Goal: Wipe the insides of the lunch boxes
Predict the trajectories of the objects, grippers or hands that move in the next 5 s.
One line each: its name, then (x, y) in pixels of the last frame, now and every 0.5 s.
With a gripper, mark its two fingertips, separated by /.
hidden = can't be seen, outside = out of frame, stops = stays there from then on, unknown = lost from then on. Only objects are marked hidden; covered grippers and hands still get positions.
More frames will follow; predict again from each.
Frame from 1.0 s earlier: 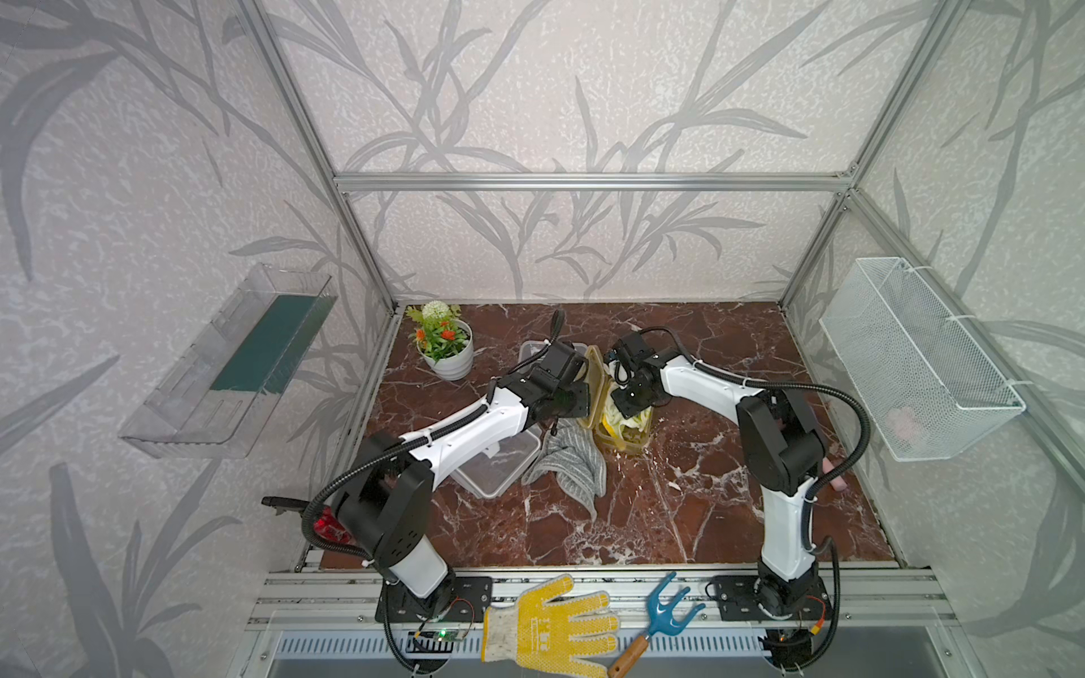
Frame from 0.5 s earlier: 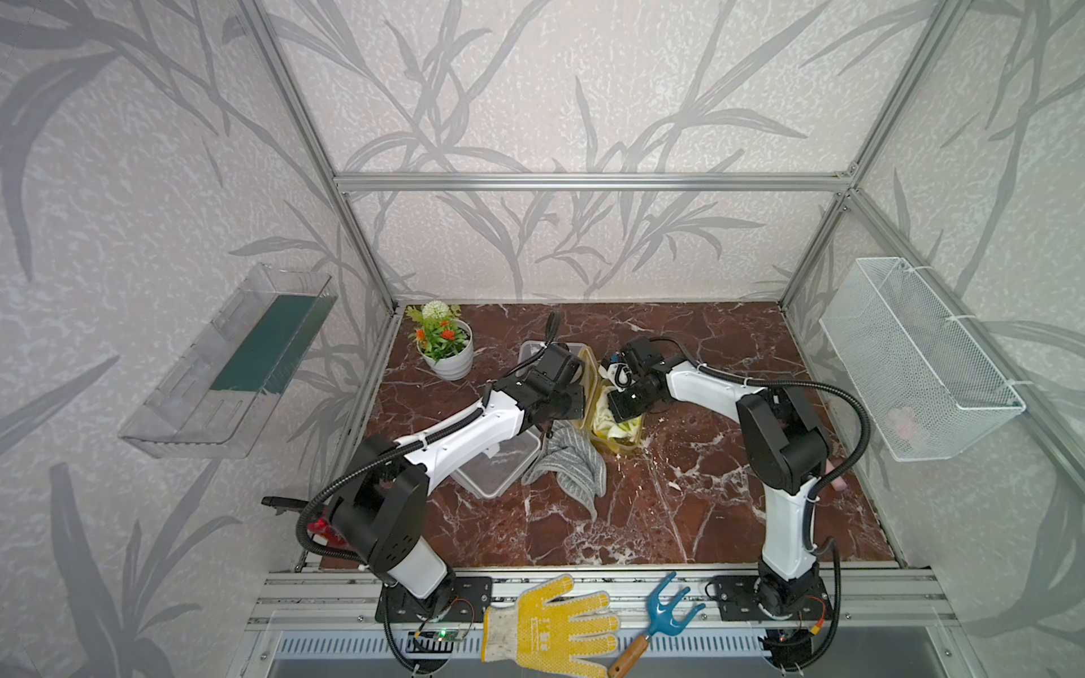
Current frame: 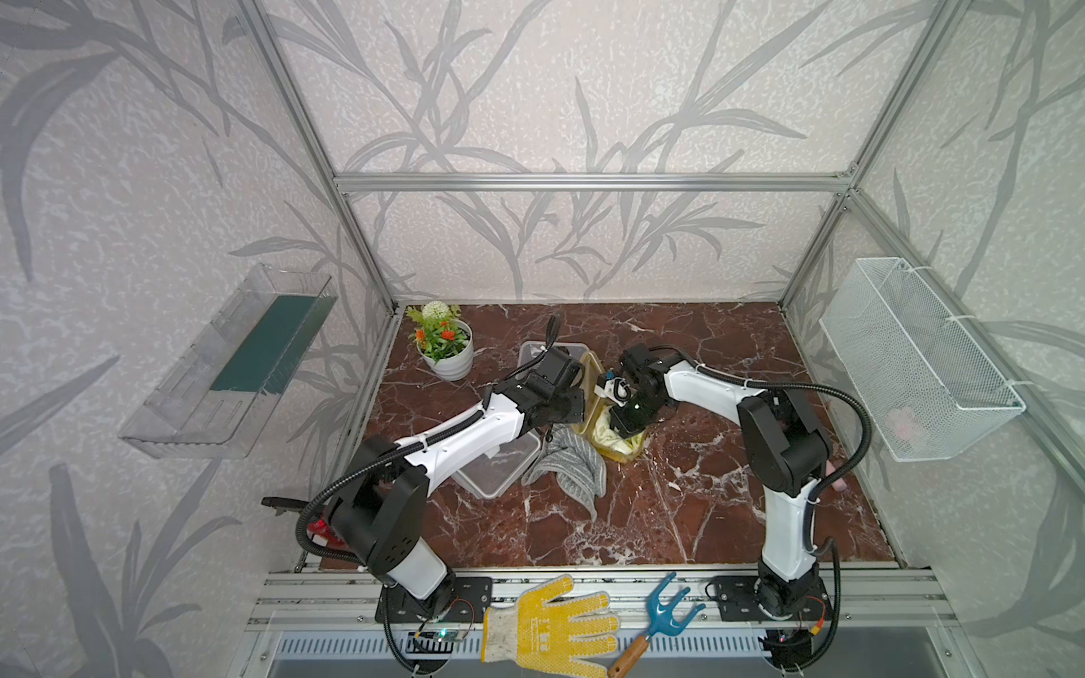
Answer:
yellow and white cloth: (617, 431) (623, 428) (628, 421) (621, 415) (616, 414) (617, 416) (613, 398) (660, 368) (695, 371) (716, 411) (712, 417)
robot's right gripper: (609, 439)/(610, 438) (637, 427)/(639, 426) (638, 409)/(640, 407) (613, 407)/(615, 406) (603, 429)/(605, 428) (614, 417)/(616, 416) (607, 388)/(609, 387) (651, 346)/(653, 346) (715, 369)/(718, 369) (706, 398)/(709, 399) (684, 407)/(708, 413)

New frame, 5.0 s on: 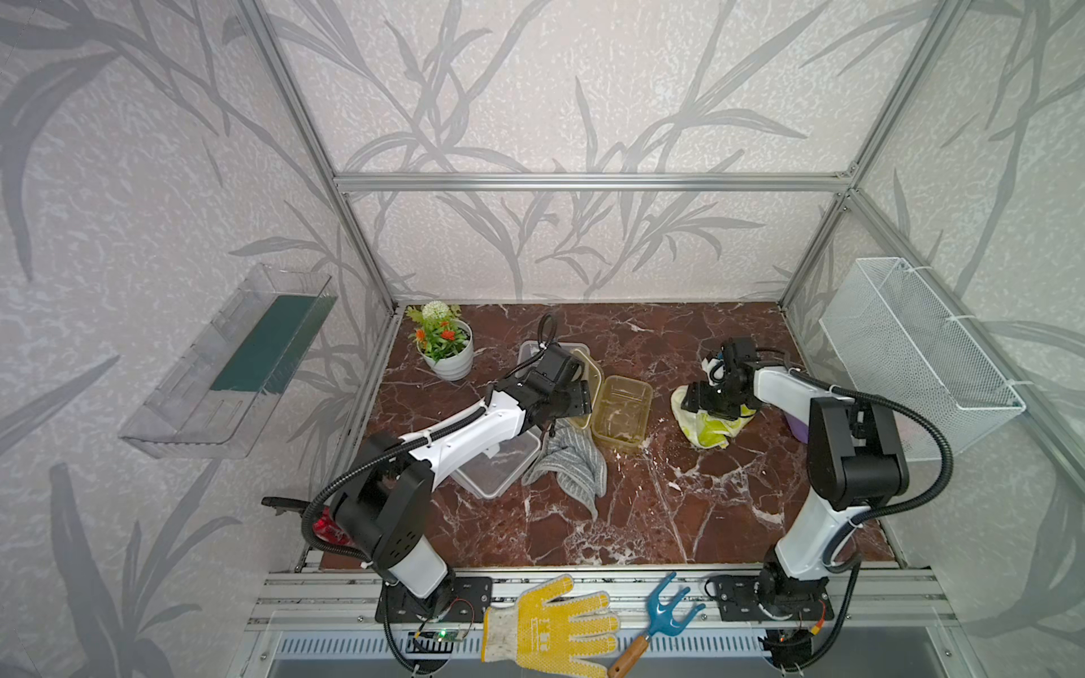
robot's left gripper: (558, 402)/(587, 398) (546, 399)/(586, 393) (530, 389)/(572, 383) (457, 382)/(505, 374) (403, 407)/(452, 392) (392, 407)/(439, 391) (406, 400)/(449, 390) (418, 402)/(459, 395) stops
robot's right gripper: (683, 407)/(708, 413) (687, 396)/(725, 400) (697, 389)/(739, 385) (700, 404)/(742, 398) (698, 401)/(739, 395) (691, 404)/(731, 398) stops

